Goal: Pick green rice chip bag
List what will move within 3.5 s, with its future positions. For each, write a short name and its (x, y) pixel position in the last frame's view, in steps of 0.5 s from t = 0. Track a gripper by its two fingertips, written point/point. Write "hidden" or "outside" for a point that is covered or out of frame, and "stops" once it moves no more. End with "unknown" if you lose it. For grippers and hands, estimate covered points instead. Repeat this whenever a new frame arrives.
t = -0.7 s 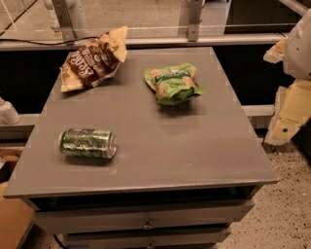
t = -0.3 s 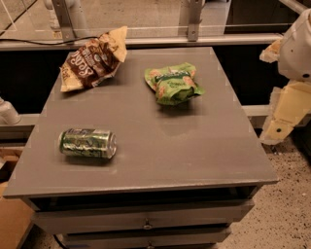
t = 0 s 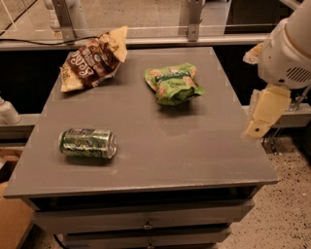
green rice chip bag: (174, 84) (174, 84) (174, 84) (174, 84) (174, 84) (175, 85) (175, 84) (181, 61)
robot gripper: (249, 138)/(244, 59) (217, 126)/(220, 57) (191, 117)/(198, 54) (173, 110)/(180, 57) (169, 106)/(170, 72) (171, 102)/(171, 82) (173, 87)/(171, 80) (180, 57)/(178, 50)

